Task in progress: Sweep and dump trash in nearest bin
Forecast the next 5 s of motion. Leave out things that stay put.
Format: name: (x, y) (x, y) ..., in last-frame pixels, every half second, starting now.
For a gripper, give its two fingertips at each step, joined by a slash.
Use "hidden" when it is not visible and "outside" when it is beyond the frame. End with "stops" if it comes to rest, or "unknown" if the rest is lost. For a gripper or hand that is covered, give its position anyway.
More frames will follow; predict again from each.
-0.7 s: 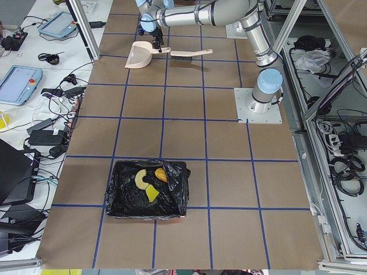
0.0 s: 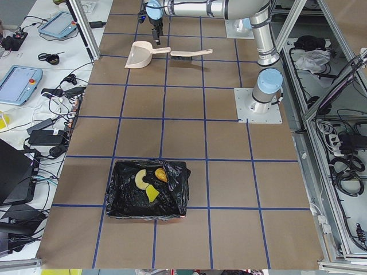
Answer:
robot's left gripper: (159, 45)/(162, 37) (157, 44)/(160, 36) (154, 39)/(157, 31) (159, 33)/(160, 24) (165, 33)/(166, 23) (169, 34)/(169, 23) (168, 35)/(169, 24) (168, 36)/(168, 24) (168, 37)/(169, 26) (167, 44)/(167, 32) (166, 57)/(166, 45)

